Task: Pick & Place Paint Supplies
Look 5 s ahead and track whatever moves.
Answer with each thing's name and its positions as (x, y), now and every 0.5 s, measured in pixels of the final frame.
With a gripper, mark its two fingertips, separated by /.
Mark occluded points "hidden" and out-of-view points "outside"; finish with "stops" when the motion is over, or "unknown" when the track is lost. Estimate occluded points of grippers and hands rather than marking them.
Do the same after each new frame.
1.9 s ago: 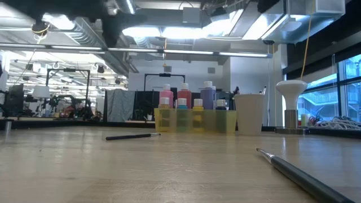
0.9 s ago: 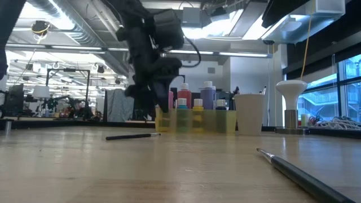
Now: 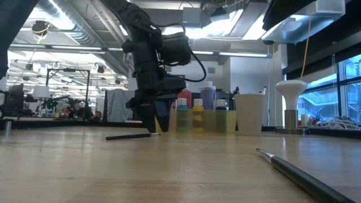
robot's left gripper: (153, 136)/(164, 134) (147, 140)/(157, 140) (146, 142)/(155, 143) (144, 142)/(154, 142) (145, 140)/(154, 141) (150, 140)/(160, 142) (151, 140)/(161, 142) (156, 141)/(166, 142) (152, 143)/(161, 145) (151, 143)/(160, 145) (152, 143)/(157, 145)
robot's right gripper: (264, 29)/(265, 23) (266, 39)/(267, 31) (266, 39)/(266, 32) (266, 39)/(266, 32) (264, 40)/(265, 33) (263, 40)/(264, 33) (265, 42)/(266, 35) stops

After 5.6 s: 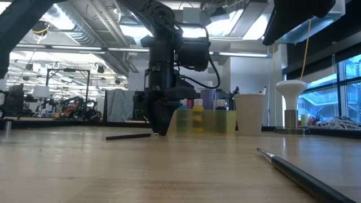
small black paintbrush: (133, 136) (133, 136) (129, 135) (117, 131) (148, 77) (157, 9) hidden hidden hidden hidden hidden
robot's left gripper: (148, 144)/(153, 145) (148, 144)/(153, 145) (149, 147)/(150, 147) (154, 135)/(154, 135) (170, 76)/(170, 76) outside outside outside outside outside outside
robot's right gripper: (265, 44)/(266, 37) (265, 45)/(266, 37) (265, 45)/(266, 38) (267, 45)/(268, 39) (267, 44)/(268, 37) (237, 31)/(238, 27) outside outside outside outside outside

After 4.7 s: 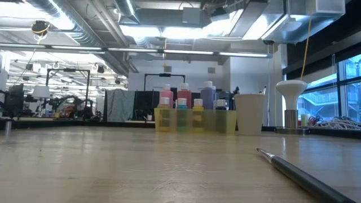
small black paintbrush: hidden hidden hidden hidden hidden hidden hidden hidden (257, 65) (254, 77) (251, 85)
robot's left gripper: outside outside outside outside outside (117, 8)/(114, 7) (112, 29)/(106, 24) (117, 23)/(112, 17) (116, 31)/(112, 26) stops
robot's right gripper: outside outside outside outside outside outside (287, 1)/(287, 1) (278, 30)/(278, 30) (259, 52)/(260, 52) (251, 71)/(251, 71) (247, 76)/(248, 76)

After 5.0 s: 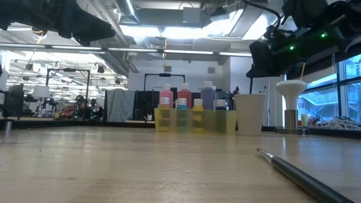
small black paintbrush: (251, 85) (248, 96) (250, 109) stops
robot's left gripper: (115, 33)/(111, 28) (115, 35)/(111, 30) (115, 36)/(111, 31) (115, 36)/(111, 31) (115, 34)/(110, 29) (115, 33)/(107, 26) (116, 34)/(104, 23) stops
robot's right gripper: (247, 76)/(248, 76) (242, 82)/(244, 82) (240, 81)/(246, 83) (232, 62)/(241, 66) (226, 39)/(229, 48) (227, 37)/(229, 47) (227, 35)/(228, 46) (229, 24)/(226, 36) (228, 27)/(226, 38) stops

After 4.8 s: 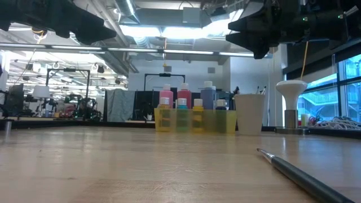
robot's left gripper: (116, 34)/(104, 23) (116, 34)/(104, 23) (116, 34)/(104, 23) (116, 34)/(104, 23) (116, 34)/(104, 24) (116, 44)/(103, 35) (117, 42)/(101, 30) (118, 38)/(103, 25) (118, 38)/(103, 25) (118, 37)/(103, 24) (117, 47)/(105, 36)

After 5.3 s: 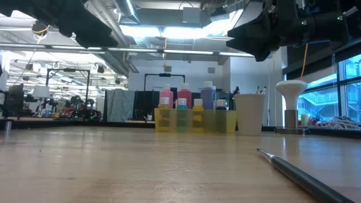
robot's left gripper: (118, 44)/(111, 33) (117, 51)/(114, 42) (118, 61)/(115, 55) (118, 62)/(114, 55) (118, 62)/(114, 56) (118, 62)/(114, 56) (118, 62)/(114, 56) (118, 62)/(114, 56) (118, 62)/(114, 56) (111, 67)/(103, 59) (68, 65)/(62, 47)

